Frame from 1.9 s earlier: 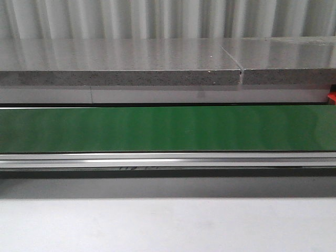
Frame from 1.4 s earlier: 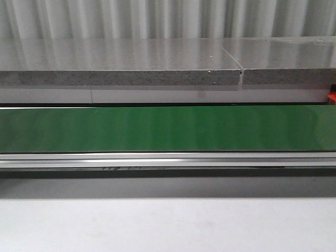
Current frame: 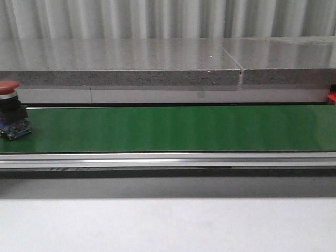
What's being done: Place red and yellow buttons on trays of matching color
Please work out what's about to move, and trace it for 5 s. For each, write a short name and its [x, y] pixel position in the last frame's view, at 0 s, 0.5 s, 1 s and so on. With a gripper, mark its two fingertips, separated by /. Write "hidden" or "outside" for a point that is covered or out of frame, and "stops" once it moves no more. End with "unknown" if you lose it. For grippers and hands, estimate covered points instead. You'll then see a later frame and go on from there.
red push button: [10, 110] [28, 109] [45, 109] [62, 109] [78, 109] [94, 109] [111, 109] [128, 109] [144, 109] [160, 109] [177, 108]
yellow push button: hidden hidden hidden hidden hidden hidden hidden hidden hidden [0, 118] [9, 116]

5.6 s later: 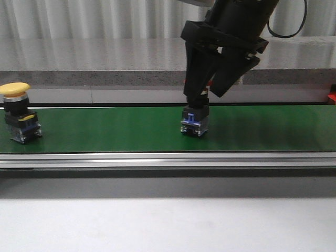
red push button: [197, 107] [221, 75] [253, 37] hidden hidden hidden hidden hidden hidden hidden hidden
yellow push button: [20, 113] [37, 113] [55, 113] [72, 112] [89, 112] [106, 112] [123, 112] [139, 112] [155, 112] [169, 111] [188, 111]
black robot gripper: [191, 99]/[217, 96] [216, 67]/[237, 67] [249, 25]/[271, 29] outside outside outside outside outside outside outside outside

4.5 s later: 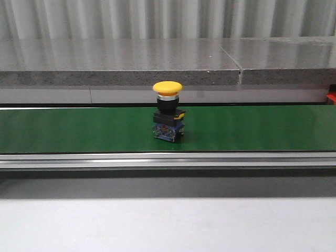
yellow push button: [169, 111] [188, 111] [208, 111] [226, 111] [242, 104] [268, 87] [334, 72] hidden hidden hidden hidden
black robot gripper: outside outside [250, 105]/[286, 97] [237, 110]/[269, 98] [228, 99]/[257, 89] [257, 75]/[276, 70] [333, 52]/[335, 50] outside outside outside outside

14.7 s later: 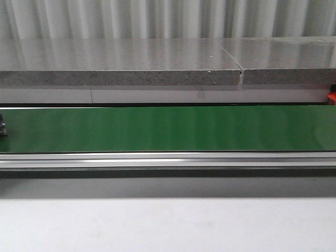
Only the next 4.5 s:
yellow push button: [0, 118] [9, 114] [18, 111] [31, 111] [48, 111] [65, 111] [84, 111] [102, 110] [118, 110] [136, 110]
red push button: hidden hidden hidden hidden hidden hidden hidden [2, 108] [11, 108] [26, 108]
black robot gripper: outside outside outside outside outside outside outside [312, 19]/[335, 18] [234, 47]/[270, 41] [155, 83]/[196, 73]

